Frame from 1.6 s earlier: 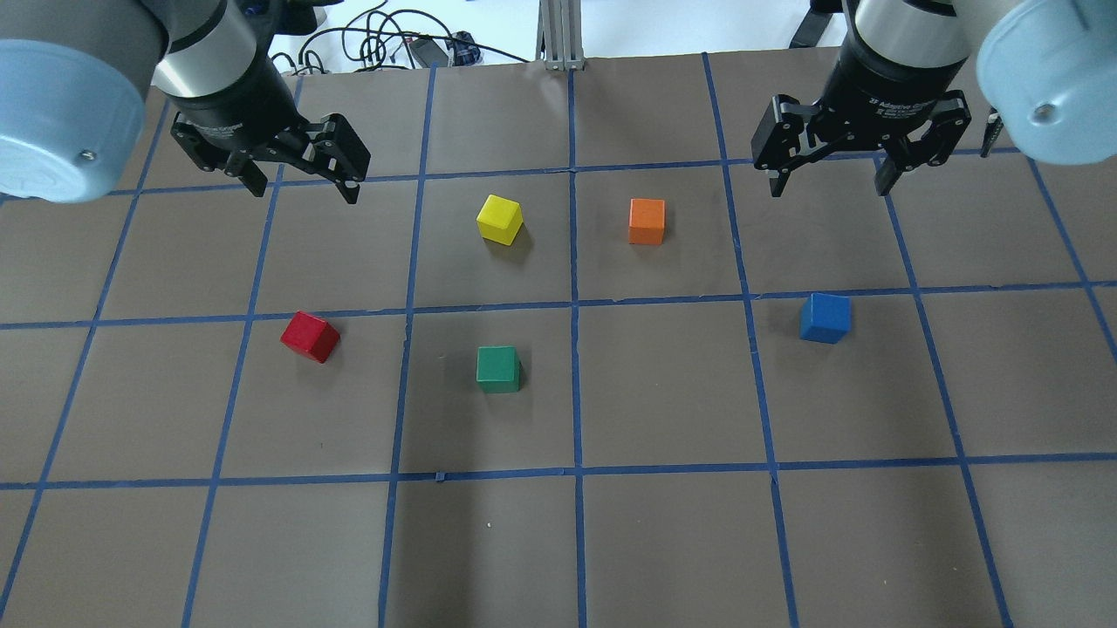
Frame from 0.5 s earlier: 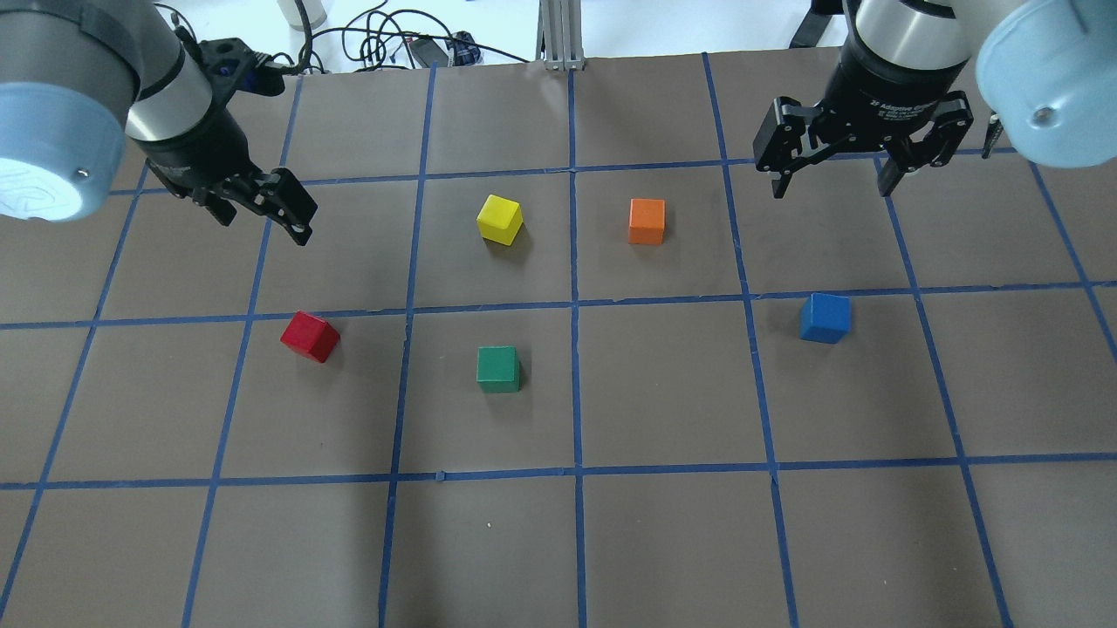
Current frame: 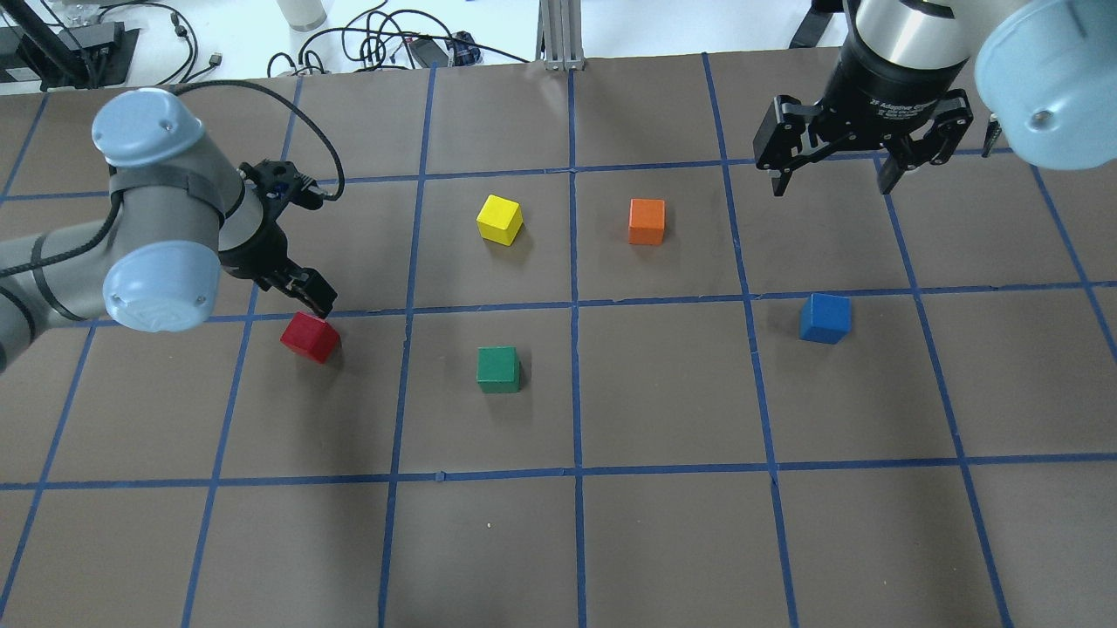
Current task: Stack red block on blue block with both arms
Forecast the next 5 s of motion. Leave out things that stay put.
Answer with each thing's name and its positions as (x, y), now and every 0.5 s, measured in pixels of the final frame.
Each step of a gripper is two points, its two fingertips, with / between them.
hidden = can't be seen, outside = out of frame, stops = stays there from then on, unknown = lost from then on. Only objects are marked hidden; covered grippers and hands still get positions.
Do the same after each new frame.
red block: (311, 337) (311, 323) (311, 309) (311, 295) (452, 234) (583, 274) (625, 319) (627, 333) stops
robot's left gripper: (271, 284)/(324, 309) (285, 319)/(335, 341) (288, 325)/(321, 339) (299, 289)/(334, 296) (437, 227)/(477, 224) (568, 278)/(607, 272) (606, 319)/(642, 314) (598, 328)/(640, 325) (540, 281)/(607, 280) (410, 231)/(485, 233) (303, 245)/(383, 252)
robot's right gripper: (780, 187)/(877, 186) (780, 186)/(877, 185) (781, 186)/(877, 185) (781, 186)/(878, 184) (781, 189)/(878, 187) (782, 189)/(878, 187) (781, 189)/(878, 187) (780, 188)/(876, 187) (771, 202)/(866, 201) (714, 267)/(798, 267) (689, 317)/(762, 321)

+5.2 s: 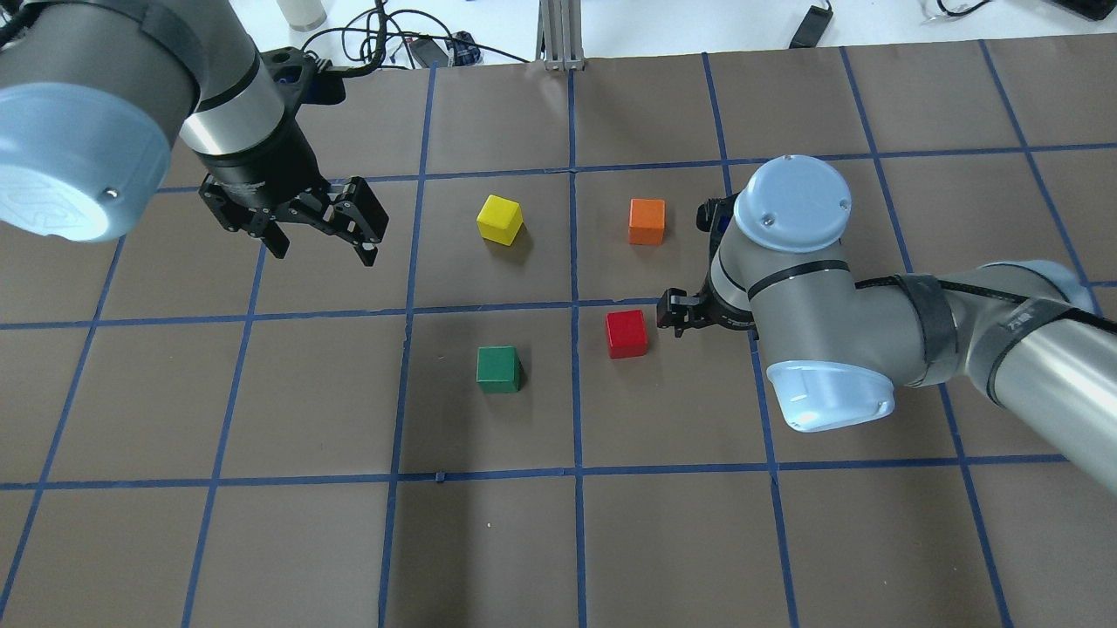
red block: (627, 333) (627, 333) (627, 333) (627, 333) (626, 333) (629, 325) (654, 302) (715, 280) (773, 270) (821, 268) (841, 281)
robot's right gripper: (682, 327)/(753, 330) (653, 331)/(720, 334) (614, 318)/(679, 327) (597, 322)/(660, 330) (597, 322)/(657, 329) (612, 318)/(649, 322) (628, 292)/(668, 294) (687, 269)/(729, 270) (755, 254)/(798, 254) (800, 259)/(843, 259) (826, 271)/(868, 274)

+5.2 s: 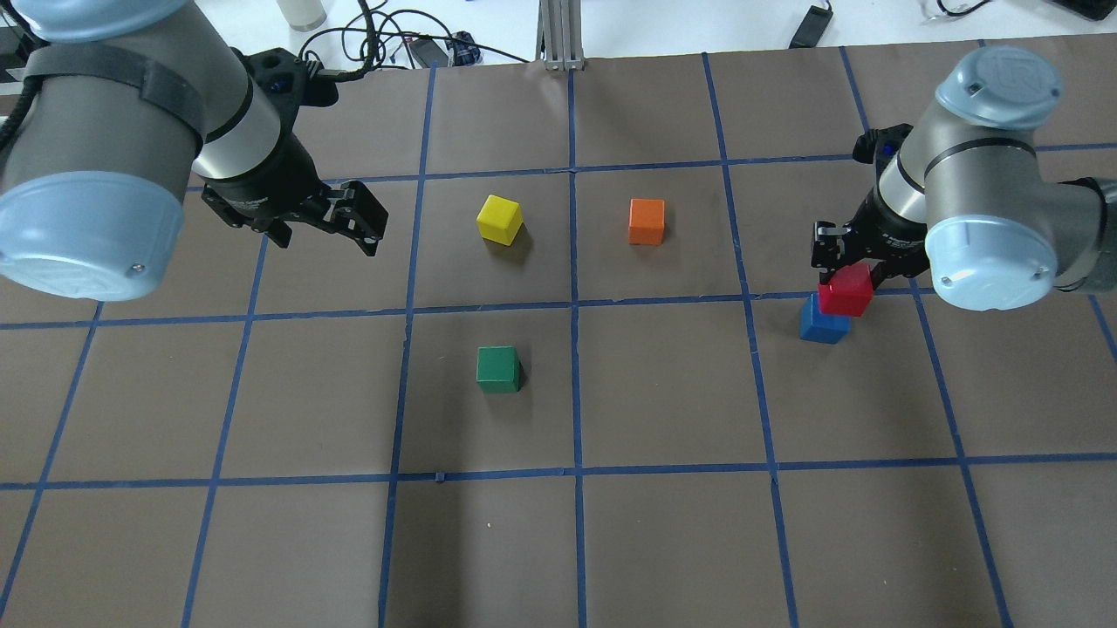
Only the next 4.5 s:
robot's left gripper: (292, 241)/(371, 248) (292, 236)/(372, 243) (291, 228)/(371, 235) (292, 228)/(371, 235) (292, 228)/(371, 234) (292, 227)/(371, 234) (289, 214)/(370, 221) (286, 172)/(371, 180) (304, 176)/(389, 182) (315, 190)/(400, 195)
robot's right gripper: (827, 276)/(869, 281) (831, 283)/(871, 291) (830, 285)/(870, 294) (827, 285)/(867, 294) (824, 285)/(868, 295) (819, 263)/(888, 277) (824, 196)/(901, 204) (775, 191)/(865, 190) (785, 185)/(878, 186) (789, 181)/(883, 185)

